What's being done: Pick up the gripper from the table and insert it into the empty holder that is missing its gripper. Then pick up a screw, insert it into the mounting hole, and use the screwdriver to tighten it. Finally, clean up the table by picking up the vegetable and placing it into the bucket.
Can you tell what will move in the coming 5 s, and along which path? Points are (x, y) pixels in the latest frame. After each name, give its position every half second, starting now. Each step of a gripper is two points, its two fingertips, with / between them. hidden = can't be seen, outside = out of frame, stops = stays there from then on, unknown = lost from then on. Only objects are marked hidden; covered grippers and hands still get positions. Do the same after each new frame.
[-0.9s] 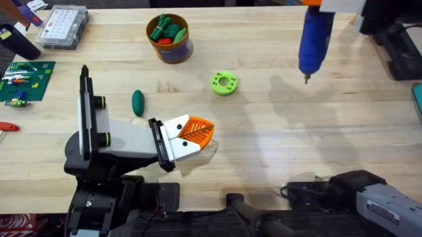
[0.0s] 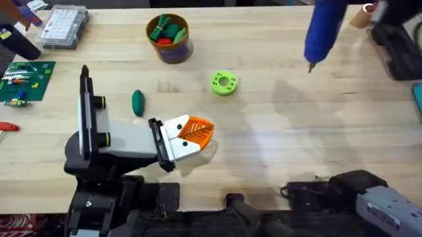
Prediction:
blue electric screwdriver: (328, 9) (316, 6) (284, 4) (221, 7) (182, 10) (172, 19) (158, 28) (142, 40) (135, 49) (137, 56) (139, 59)
right gripper: outside outside outside outside outside outside (130, 14)/(137, 0) (121, 44)/(129, 21) (118, 65)/(125, 41) (126, 74)/(132, 53) (128, 77)/(133, 56)

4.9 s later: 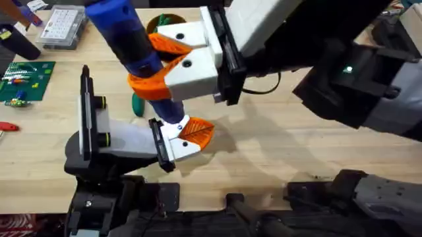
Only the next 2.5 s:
blue electric screwdriver: (139, 59) (139, 62) (139, 65) (141, 68) (145, 69) (146, 65)
right gripper: (128, 76)/(133, 55) (128, 79)/(132, 59) (128, 82)/(133, 62) (131, 84)/(135, 64) (135, 85)/(140, 65) (135, 83)/(142, 61)

